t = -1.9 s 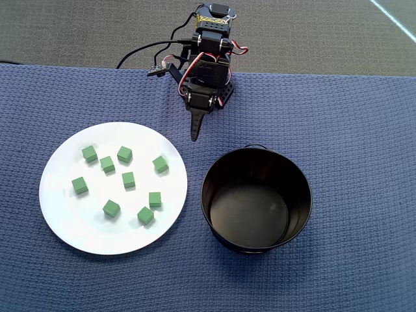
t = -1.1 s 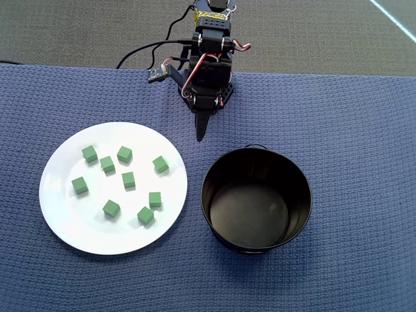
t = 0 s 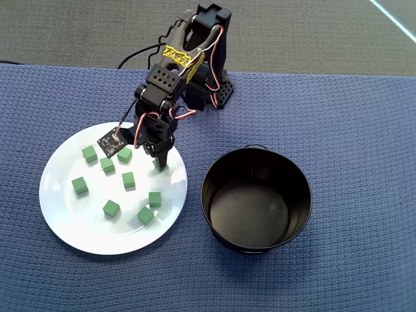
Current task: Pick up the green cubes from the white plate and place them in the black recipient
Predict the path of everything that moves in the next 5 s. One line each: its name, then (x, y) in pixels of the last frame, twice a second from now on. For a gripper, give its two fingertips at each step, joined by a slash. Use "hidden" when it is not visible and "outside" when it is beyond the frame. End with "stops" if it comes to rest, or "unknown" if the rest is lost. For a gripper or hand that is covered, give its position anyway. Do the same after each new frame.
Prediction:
green cube: (161, 164) (161, 164) (159, 164) (154, 162) (208, 167) (249, 191) (261, 199) (266, 201) stops
gripper: (149, 157)/(155, 165) (151, 161)/(157, 170) (155, 161)/(159, 168) (151, 160)/(152, 162) (197, 156)/(197, 158) (248, 183)/(251, 192) (205, 159)/(205, 167) (150, 169)/(148, 181) (142, 181)/(138, 200) (165, 186)/(166, 205) (165, 186)/(167, 204)

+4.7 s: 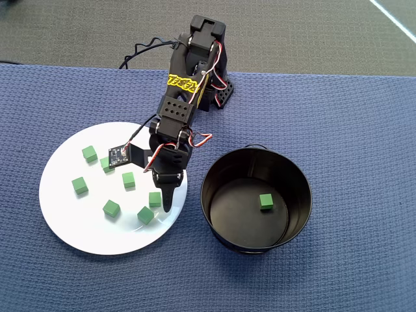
green cube: (155, 200) (155, 200) (155, 200) (178, 189) (201, 179) (226, 180) (250, 213) (251, 208) stops
gripper: (165, 186)/(167, 205) (165, 188)/(167, 206) (154, 190)/(154, 207) (153, 191)/(153, 193) (144, 170)/(143, 172) (234, 177)/(234, 178) (250, 188)/(261, 214) (166, 159)/(164, 178) (137, 167)/(134, 185) (112, 191)/(124, 208) (111, 197)/(127, 210)

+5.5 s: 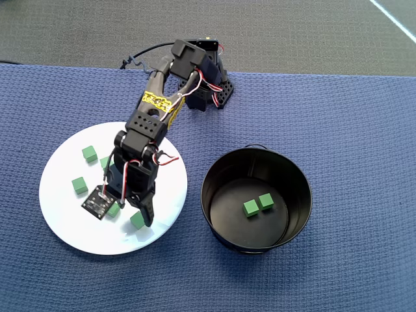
green cube: (138, 220) (138, 220) (138, 220) (138, 220) (136, 218) (138, 200) (224, 200) (233, 208) (242, 215) (252, 223) (252, 223)
gripper: (124, 212)/(141, 224) (132, 217)/(147, 227) (129, 222)/(143, 232) (133, 219)/(146, 229) (132, 221)/(134, 223) (134, 201)/(135, 203) (222, 201)/(224, 203) (250, 207)/(257, 213) (198, 207)/(212, 221) (103, 193)/(116, 209) (92, 193)/(107, 204)

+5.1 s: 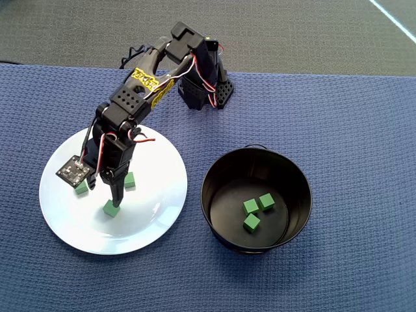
green cube: (252, 223) (252, 223) (252, 223) (252, 223) (252, 223) (252, 223) (252, 223) (258, 219) (263, 216) stops
green cube: (111, 209) (111, 209) (111, 209) (111, 209) (110, 208) (133, 189) (221, 201) (240, 210) (240, 214) stops
gripper: (93, 193)/(108, 204) (98, 199)/(114, 210) (106, 206)/(122, 216) (107, 208)/(122, 217) (106, 209)/(108, 210) (127, 187)/(128, 189) (233, 197)/(234, 199) (242, 204)/(256, 220) (137, 187)/(143, 199) (66, 173)/(67, 188) (66, 168)/(74, 182)

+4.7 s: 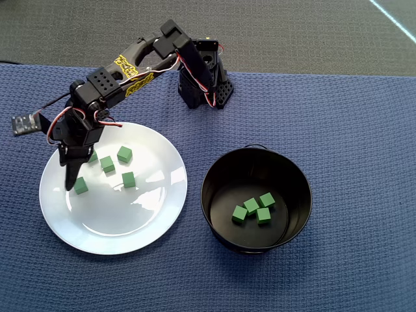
green cube: (80, 185) (80, 185) (80, 185) (80, 185) (79, 183) (106, 176) (208, 197) (236, 209) (236, 229) (236, 233) (236, 233)
gripper: (62, 169)/(65, 184) (68, 171)/(76, 185) (75, 180)/(82, 193) (73, 182)/(76, 188) (75, 181)/(76, 183) (104, 177)/(104, 179) (216, 197)/(217, 199) (234, 197)/(247, 212) (167, 185)/(173, 199) (128, 185)/(126, 206) (145, 179)/(153, 199)

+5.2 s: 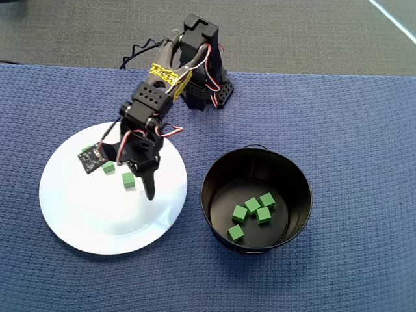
green cube: (129, 180) (129, 180) (129, 180) (129, 180) (128, 178) (128, 174) (156, 173) (203, 172) (244, 194) (226, 210) (226, 210)
gripper: (135, 175)/(147, 195) (118, 171)/(128, 190) (120, 172)/(129, 190) (120, 174)/(129, 192) (121, 174)/(128, 189) (121, 174)/(122, 176) (113, 168)/(113, 171) (198, 169)/(198, 171) (238, 190)/(243, 197) (215, 184)/(227, 211) (125, 156)/(137, 182)

